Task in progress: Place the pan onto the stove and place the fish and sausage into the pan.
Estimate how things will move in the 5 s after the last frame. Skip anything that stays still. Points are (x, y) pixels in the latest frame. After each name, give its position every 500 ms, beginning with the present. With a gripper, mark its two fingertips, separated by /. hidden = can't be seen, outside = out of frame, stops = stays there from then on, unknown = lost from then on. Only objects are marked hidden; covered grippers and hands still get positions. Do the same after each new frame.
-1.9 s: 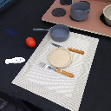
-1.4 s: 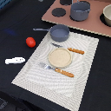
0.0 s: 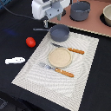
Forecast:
small gray pan with long handle: (58, 33) (58, 33) (58, 33) (58, 33) (58, 33) (59, 33) (62, 31) (65, 25) (61, 16) (58, 7) (59, 2)
gripper: (48, 23)/(59, 17) (48, 31)/(58, 24) (48, 35)/(58, 29) (48, 38)/(58, 32) (48, 39)/(58, 33) (51, 38)/(55, 36) (56, 35)/(56, 35) (59, 27)/(60, 27) (54, 18)/(55, 17) (50, 9)/(51, 9) (54, 4)/(54, 4)

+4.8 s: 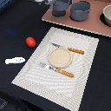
small gray pan with long handle: (59, 3) (59, 1) (59, 1) (59, 3) (58, 6) (58, 7) (58, 8) stops
gripper: (53, 5)/(53, 5) (54, 3)/(54, 3) (54, 4)/(54, 4) (54, 6)/(55, 6) (54, 9)/(54, 9) (54, 12)/(54, 12) (53, 9)/(57, 6) (48, 0)/outside outside (29, 9)/(45, 3) (19, 23)/(35, 15)

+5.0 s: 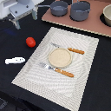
white toy fish: (15, 61) (15, 61) (15, 61) (15, 61) (15, 61) (15, 61) (15, 61) (19, 53) (26, 41) (38, 17) (47, 8)
gripper: (19, 23)/(35, 15) (16, 37)/(25, 26) (15, 51)/(18, 38) (15, 58)/(16, 45) (15, 63)/(16, 51) (16, 65)/(17, 53) (16, 64)/(17, 55) (18, 59)/(18, 54) (28, 39)/(27, 35) (40, 17)/(38, 13) (50, 7)/(48, 4)

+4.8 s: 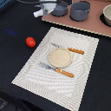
white toy fish: (44, 12) (51, 3) (54, 0) (58, 1) (59, 4) (59, 6) (59, 9) stops
gripper: (46, 10)/(44, 8) (54, 1)/outside outside outside (63, 3)/(61, 0) (64, 0)/outside (61, 0)/outside (56, 7)/outside (50, 14)/(54, 6) (42, 23)/(49, 14) (34, 28)/(47, 21)

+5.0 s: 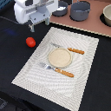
red oval toy sausage: (31, 42) (31, 42) (31, 42) (31, 42) (31, 42) (31, 42) (37, 32) (44, 19) (51, 8) (55, 3) (59, 0)
gripper: (34, 28)/(47, 21) (29, 35)/(43, 30) (26, 41)/(40, 36) (25, 43)/(38, 38) (25, 44)/(38, 39) (27, 45)/(36, 41) (31, 40)/(38, 37) (39, 21)/(46, 18) (48, 10)/(53, 6) (54, 3)/outside (58, 2)/outside

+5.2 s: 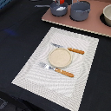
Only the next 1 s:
red oval toy sausage: (60, 1) (62, 7) (63, 6)
gripper: (59, 2)/outside (58, 4)/outside (56, 4)/outside

